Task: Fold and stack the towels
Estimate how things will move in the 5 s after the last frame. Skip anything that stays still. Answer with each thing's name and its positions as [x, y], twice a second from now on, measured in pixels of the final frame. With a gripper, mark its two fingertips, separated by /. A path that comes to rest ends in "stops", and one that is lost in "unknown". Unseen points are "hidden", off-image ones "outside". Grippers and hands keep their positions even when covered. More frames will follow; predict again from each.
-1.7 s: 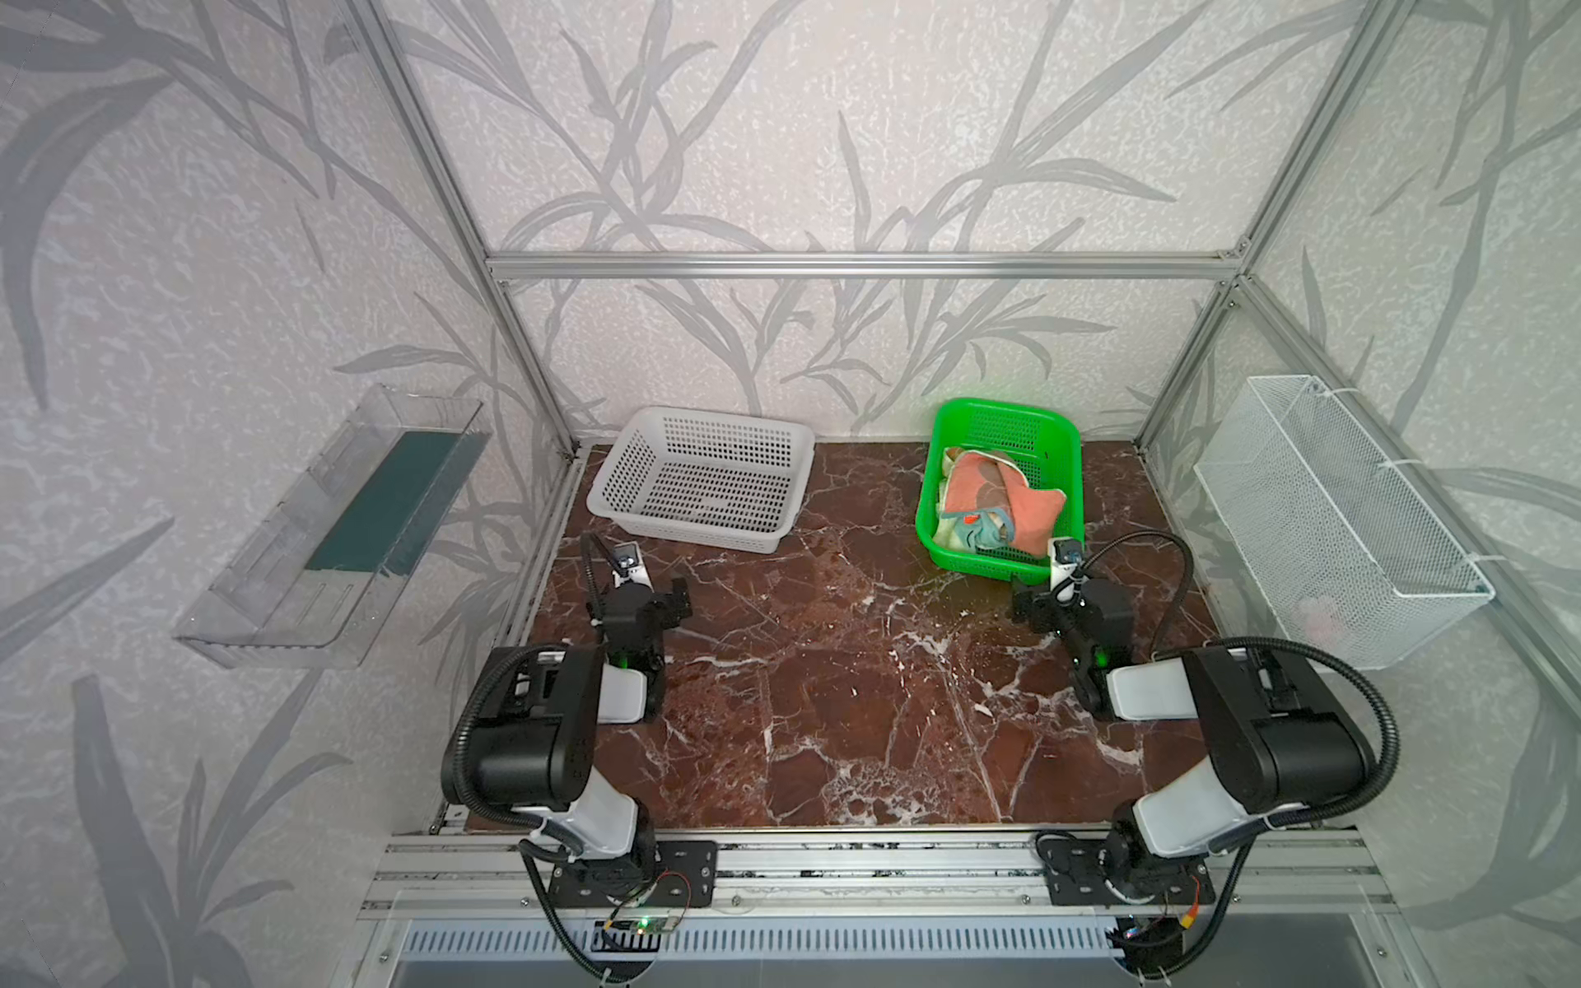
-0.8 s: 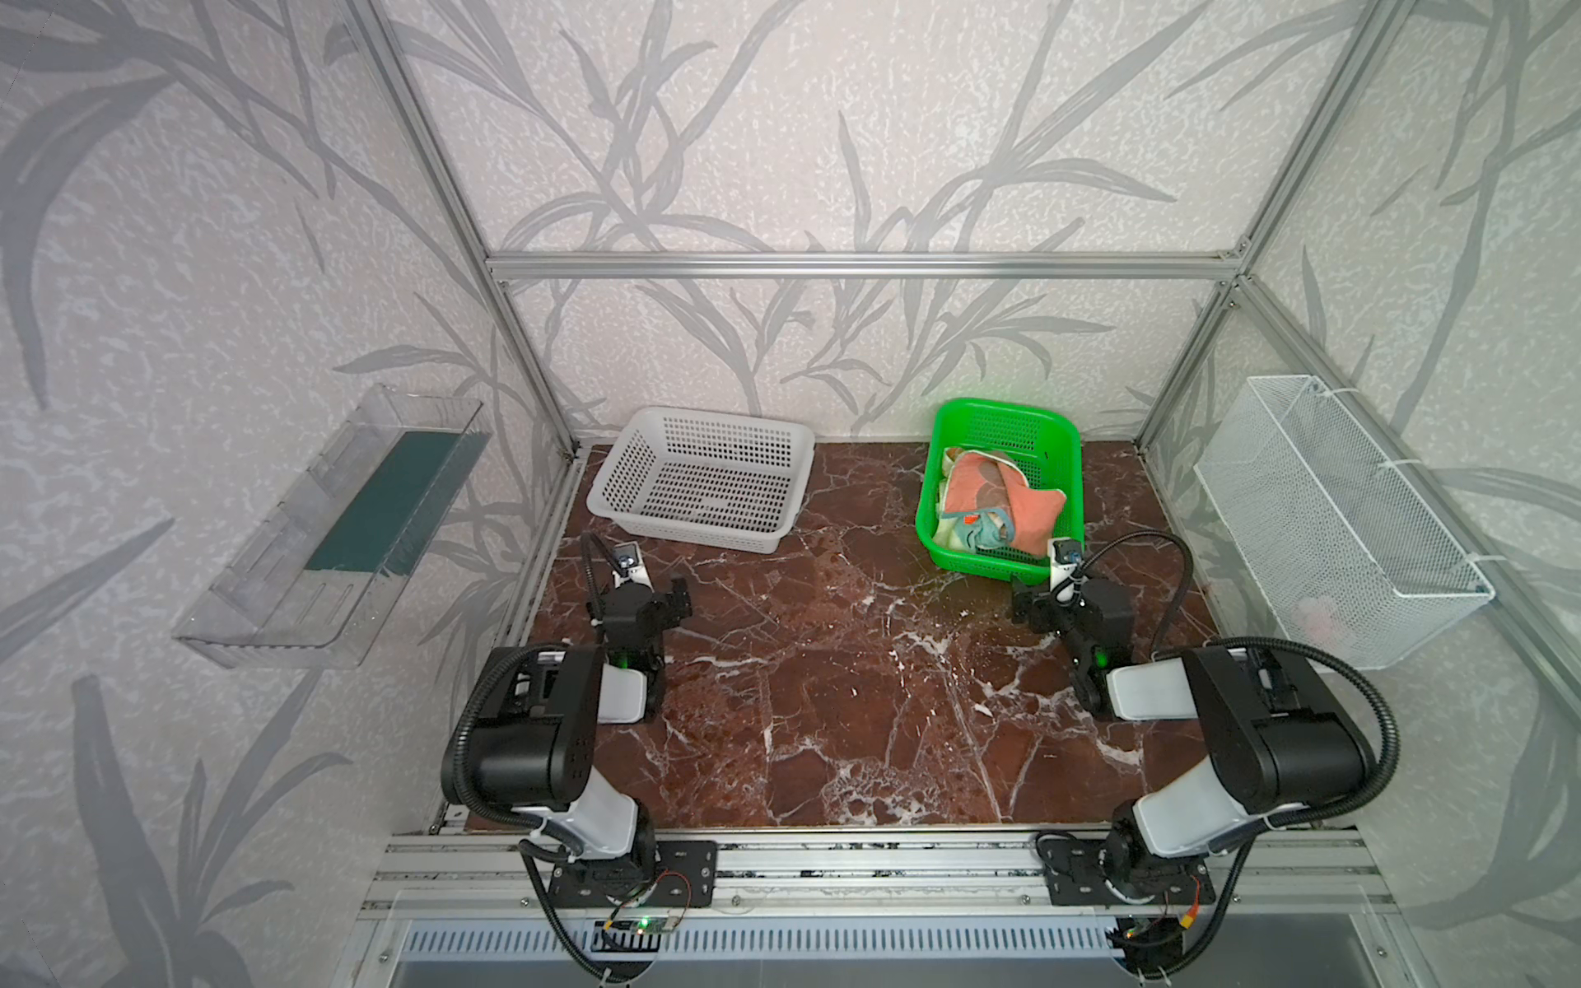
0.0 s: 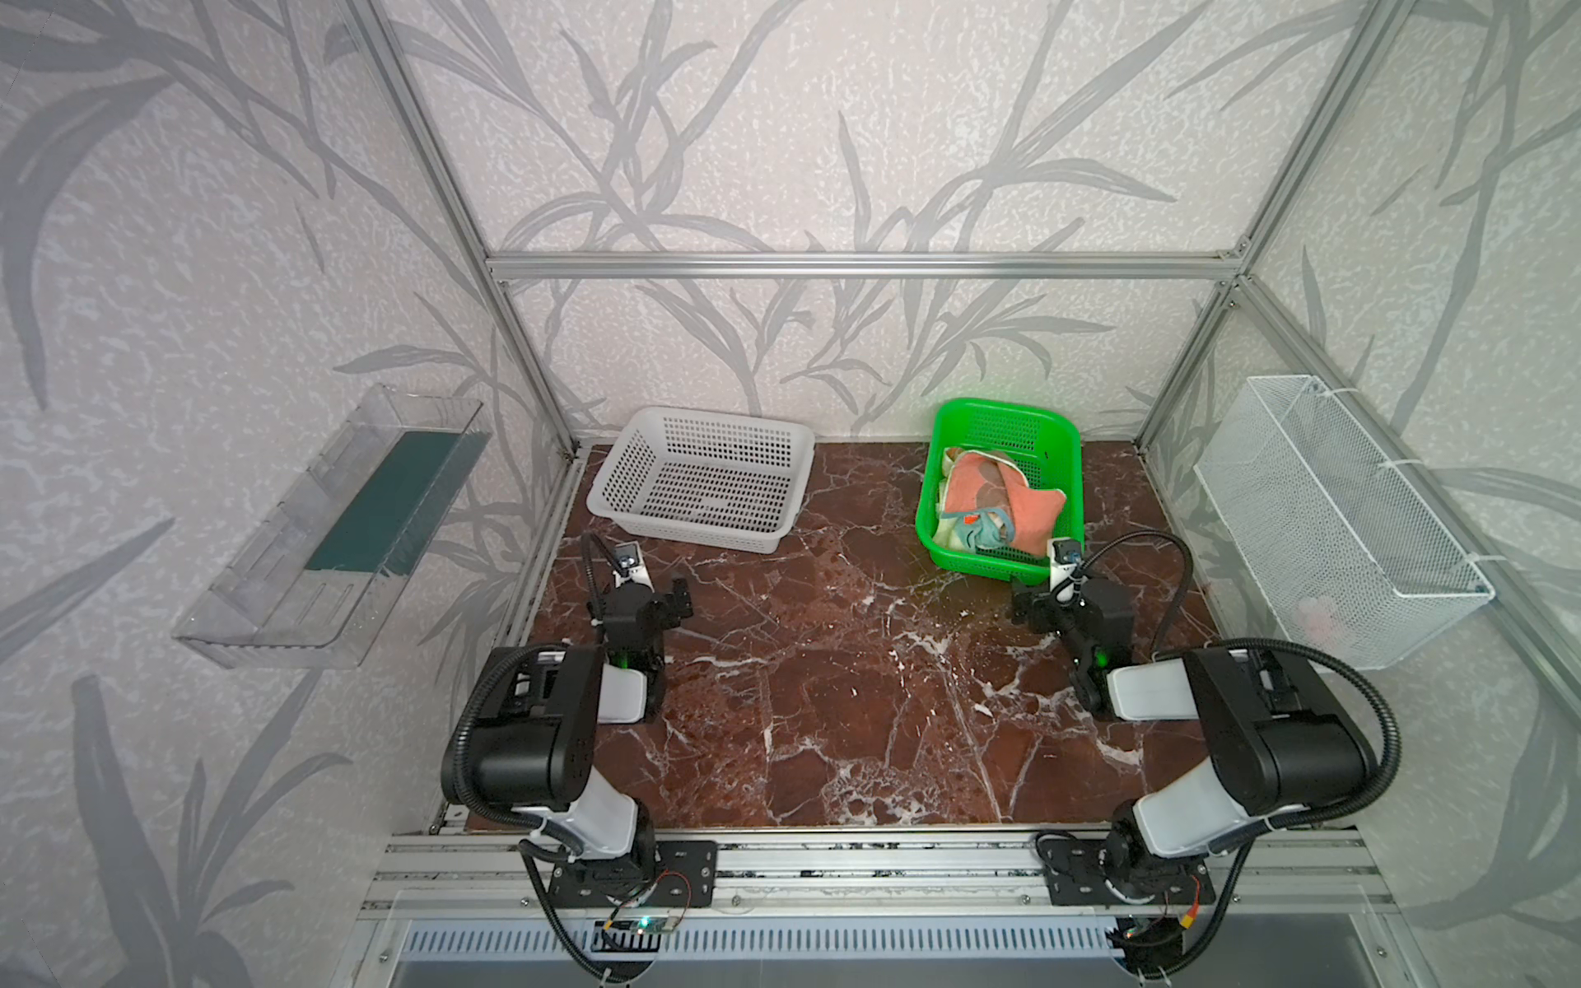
orange and brown bear towel: [1003, 499] [1003, 499] [1003, 499] [1002, 499] [998, 499] [999, 497] [1007, 496] [991, 497] [972, 498] [947, 520] [913, 572]
robot's left gripper: [611, 585]/[670, 573] [597, 559]/[660, 543] [708, 565]/[768, 567] [755, 576]/[811, 586] [767, 576]/[823, 588] [780, 576]/[836, 592] [781, 577]/[838, 594] [780, 580]/[836, 597] [777, 578]/[834, 594] [746, 567]/[808, 585] [763, 579]/[816, 622]
robot's right gripper: [1012, 577]/[1070, 569] [1032, 561]/[1097, 556] [1013, 511]/[1073, 502] [966, 513]/[997, 499] [977, 520]/[1006, 505] [998, 505]/[1016, 496] [1011, 479]/[1013, 478] [1022, 400]/[1024, 399] [993, 357]/[995, 356] [883, 489]/[884, 488] [889, 547]/[890, 546]

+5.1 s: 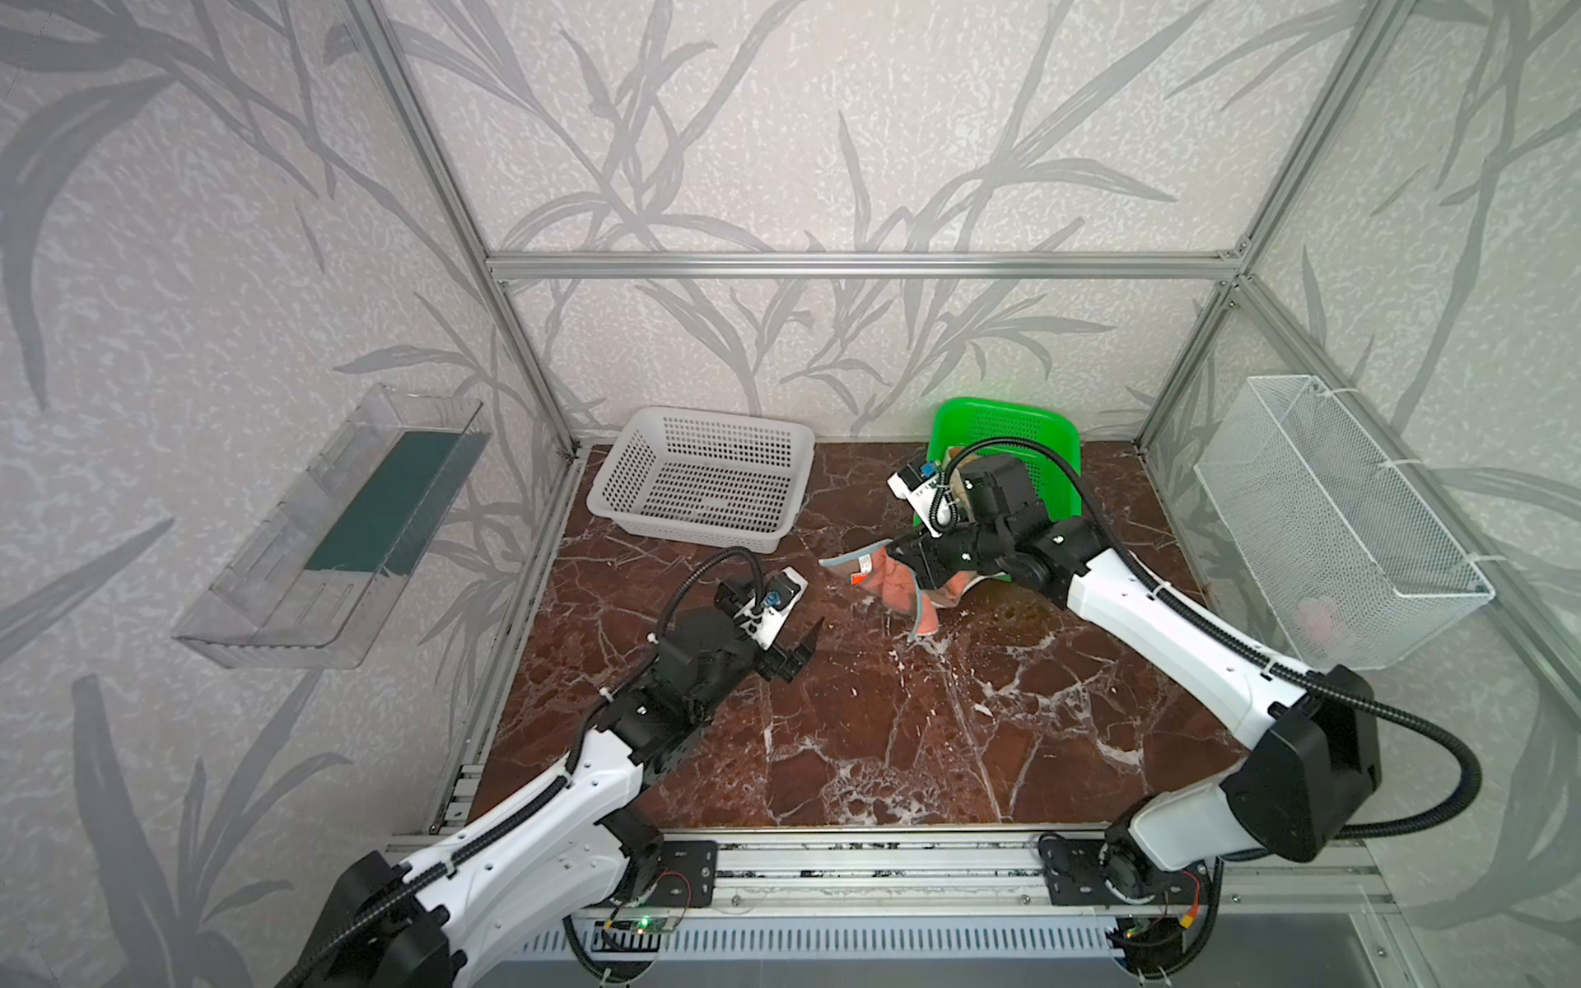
orange and brown bear towel: [907, 583] [918, 595] [919, 595] [919, 595] [912, 589] [895, 580] [891, 583] [896, 571] [908, 521] [913, 449] [899, 464]
robot's left gripper: [771, 575]/[822, 621] [815, 558]/[844, 593] [830, 571]/[851, 601] [841, 583]/[849, 594] [853, 562]/[853, 562] [851, 526]/[851, 527] [840, 526]/[841, 526] [831, 530]/[831, 530] [817, 463]/[817, 463] [798, 387]/[799, 387] [781, 379]/[782, 379]
robot's right gripper: [888, 549]/[889, 548] [890, 565]/[892, 564] [892, 569]/[893, 568] [892, 569]/[893, 568] [898, 566]/[902, 563] [902, 587]/[909, 583] [910, 621]/[917, 618] [914, 622]/[916, 622] [958, 468]/[960, 467] [982, 378]/[985, 376] [999, 352]/[1002, 350]

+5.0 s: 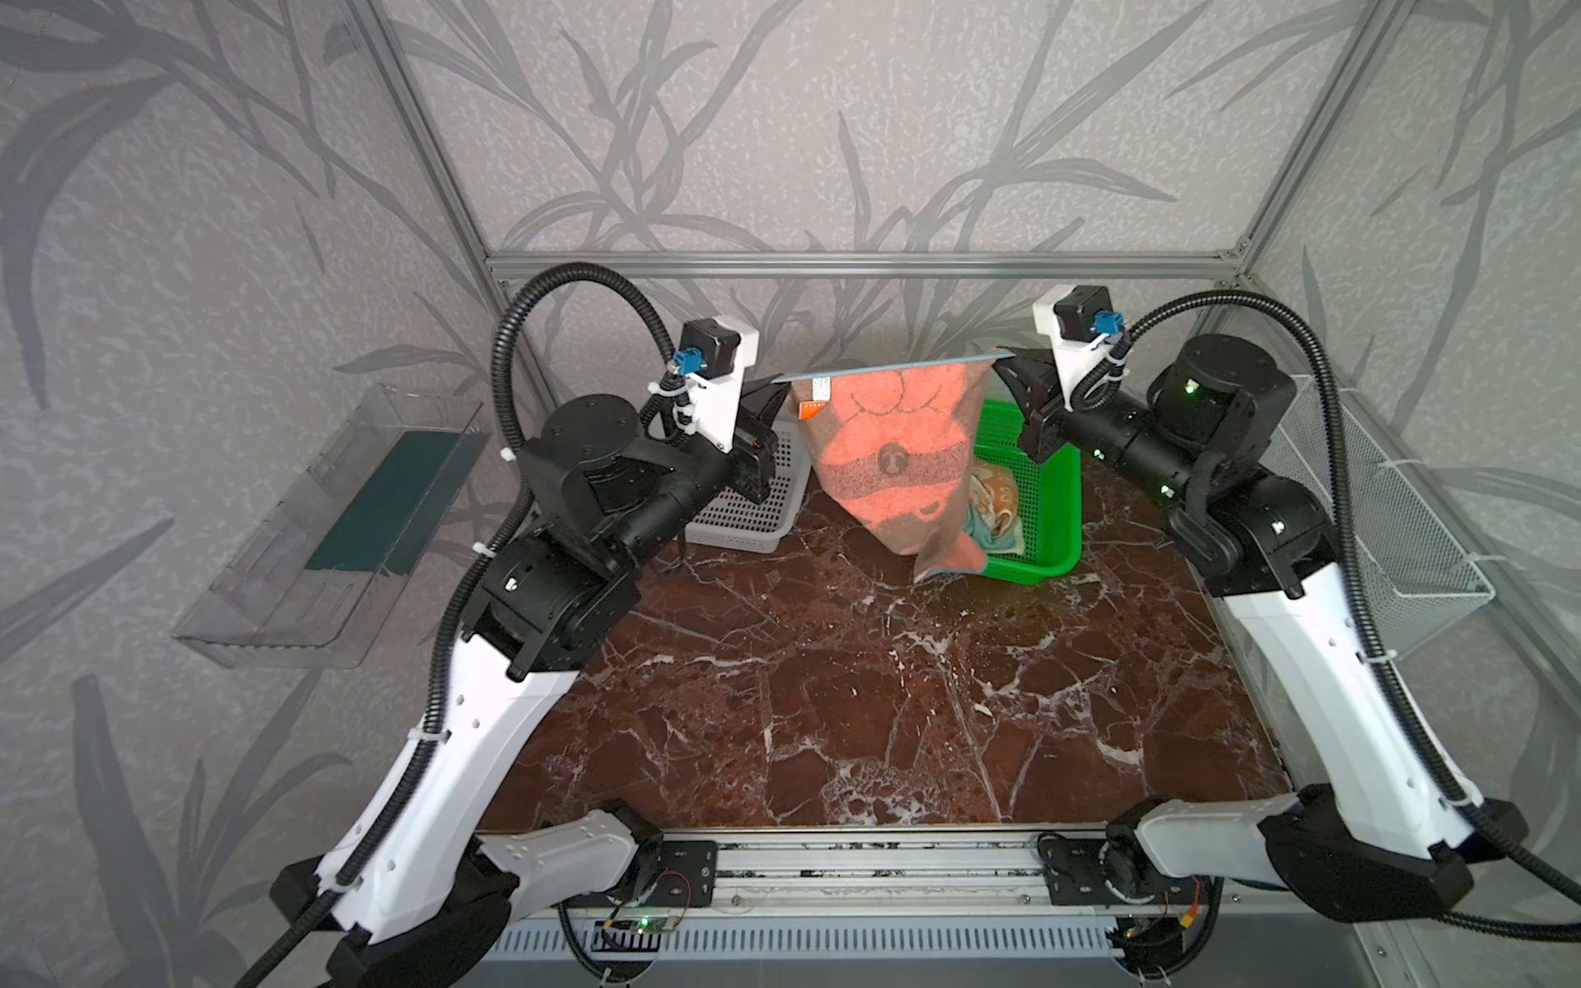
orange and brown bear towel: [899, 464] [862, 521] [874, 536] [876, 575] [871, 587] [863, 585] stops
green plastic basket: [1000, 489] [1000, 489] [1000, 489] [1000, 489] [1000, 489] [1000, 489] [1000, 489] [1000, 489] [1007, 489] [1040, 489] [1045, 489]
robot's left gripper: [782, 379]/[782, 379] [773, 405]/[774, 406] [777, 442]/[778, 442] [770, 480]/[771, 481] [763, 479]/[763, 480] [782, 445]/[783, 445] [787, 467]/[787, 467] [788, 494]/[788, 494] [794, 502]/[795, 503] [823, 509]/[824, 509] [824, 486]/[824, 487]
robot's right gripper: [999, 352]/[1002, 350] [985, 395]/[987, 393] [995, 438]/[998, 435] [1009, 464]/[1011, 461] [978, 461]/[980, 459] [947, 445]/[949, 444] [929, 480]/[931, 479] [895, 509]/[897, 508] [905, 501]/[907, 500] [943, 506]/[945, 505] [958, 483]/[960, 483]

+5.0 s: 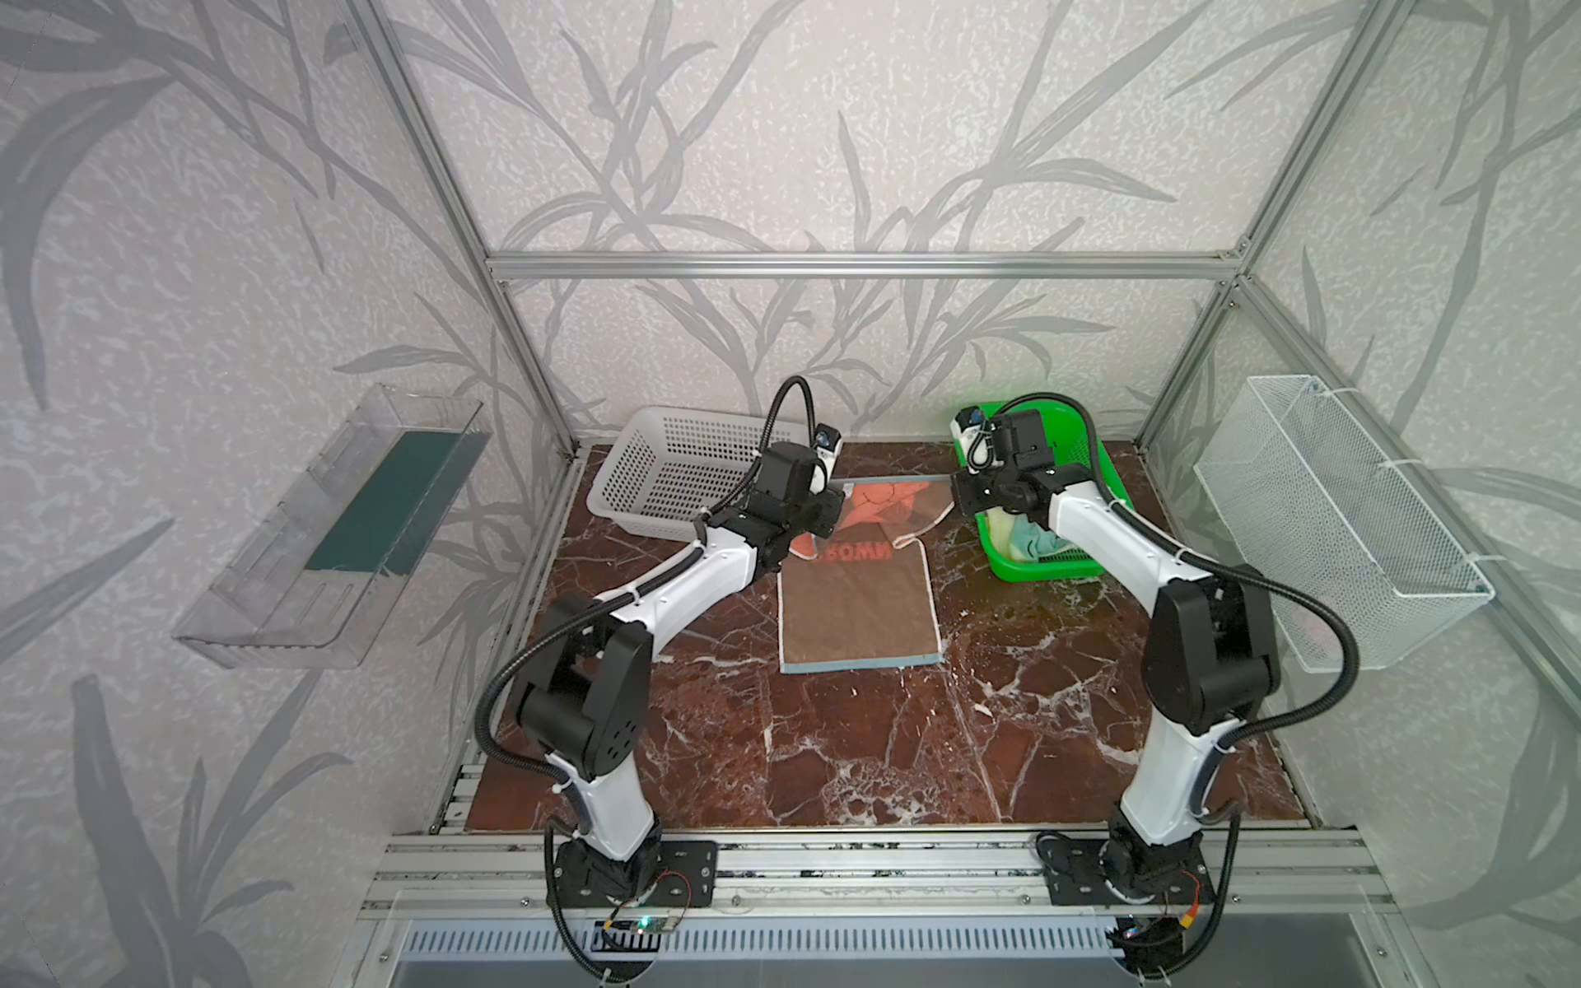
orange and brown bear towel: [862, 573] [879, 563] [895, 590] [905, 622] [901, 632] [896, 619] [891, 606] [888, 604] [887, 613] [887, 630] [887, 648]
robot's left gripper: [824, 486]/[824, 487] [817, 466]/[817, 466] [806, 508]/[807, 508] [804, 542]/[804, 543] [794, 544]/[795, 545] [812, 485]/[813, 486] [822, 452]/[823, 452] [821, 470]/[821, 470] [820, 482]/[821, 483] [815, 512]/[815, 512] [813, 566]/[814, 566]
robot's right gripper: [958, 483]/[960, 483] [988, 458]/[990, 457] [1021, 501]/[1023, 499] [1040, 532]/[1041, 529] [1036, 523]/[1037, 520] [1002, 484]/[1004, 482] [974, 469]/[976, 468] [956, 478]/[958, 477] [954, 494]/[956, 493] [954, 535]/[955, 534] [956, 585]/[958, 583]

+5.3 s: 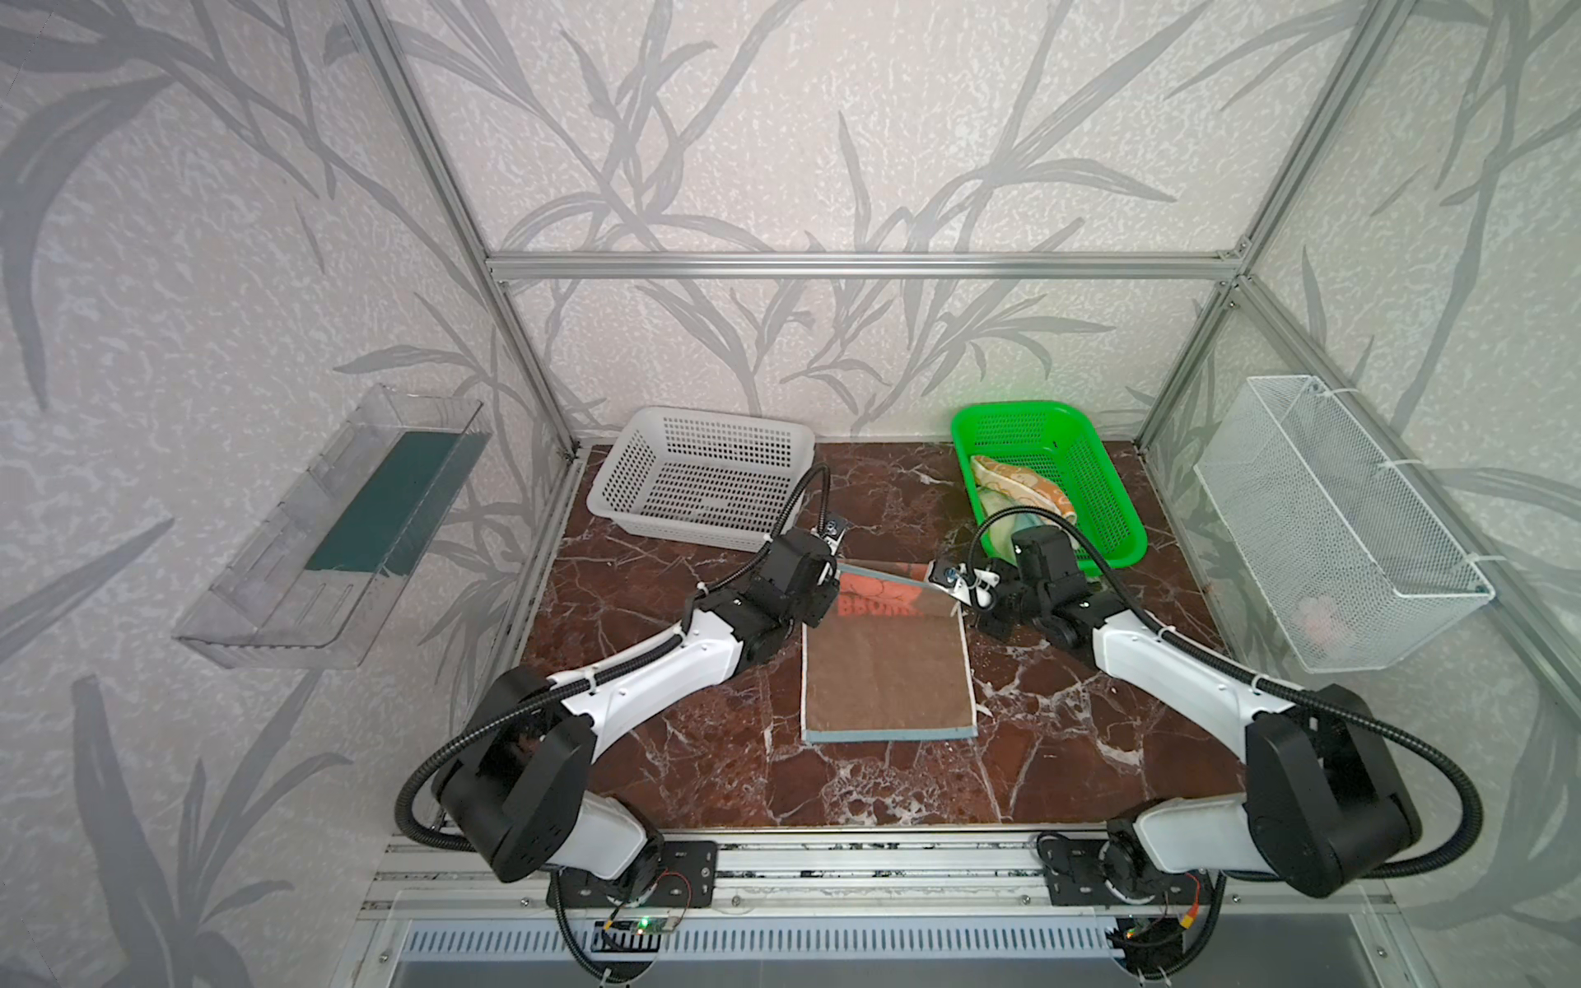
robot's left gripper: [809, 567]/[810, 567] [814, 601]/[814, 601] [818, 623]/[819, 623] [821, 627]/[821, 627] [820, 635]/[820, 636] [821, 654]/[822, 654] [815, 671]/[816, 671] [812, 688]/[813, 689] [818, 703]/[819, 704] stops
robot's right gripper: [955, 593]/[956, 590] [960, 625]/[961, 622] [966, 644]/[966, 641] [968, 652]/[968, 649] [969, 656]/[969, 653] [972, 678]/[972, 675] [968, 694]/[968, 691] [964, 712]/[964, 709] [964, 722]/[964, 716] [968, 736]/[966, 724] [978, 744]/[976, 723]

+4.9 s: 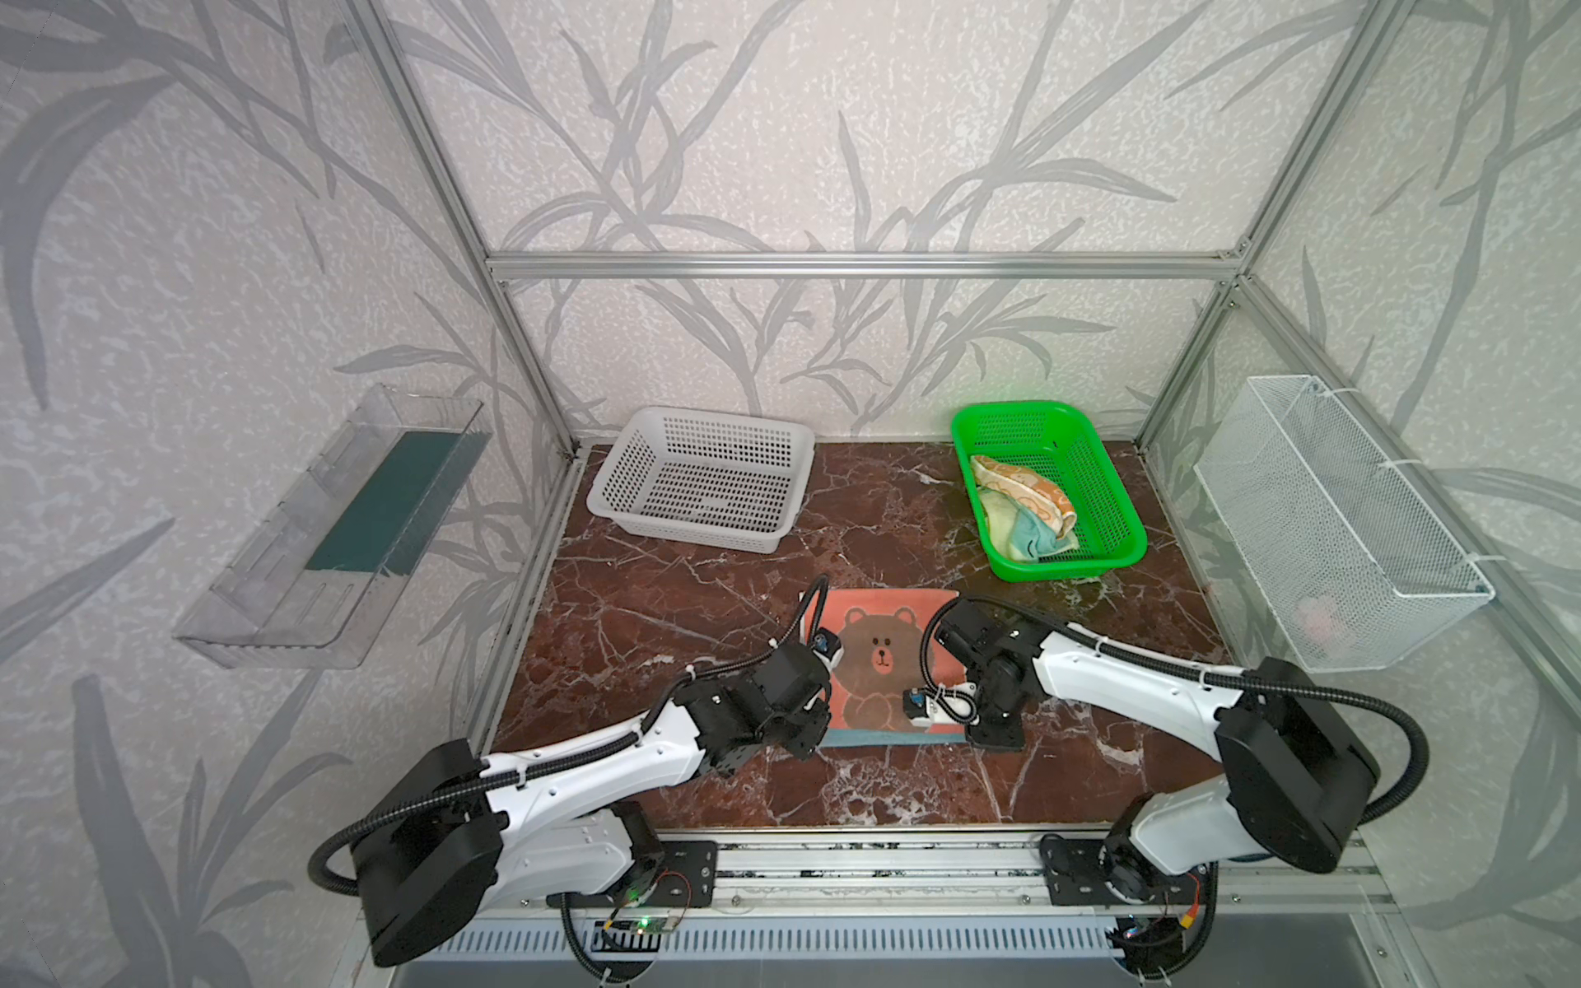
robot's left gripper: [808, 705]/[825, 716] [804, 702]/[821, 714] [791, 627]/[845, 651] [818, 586]/[857, 611] [798, 579]/[836, 598] [806, 592]/[832, 604] [807, 592]/[832, 603] [809, 593]/[830, 602] stops
robot's right gripper: [978, 748]/[976, 729] [961, 706]/[970, 637] [943, 613]/[982, 561] [934, 590]/[966, 545] [930, 584]/[949, 556] [945, 601]/[960, 576] [948, 600]/[957, 585] stops

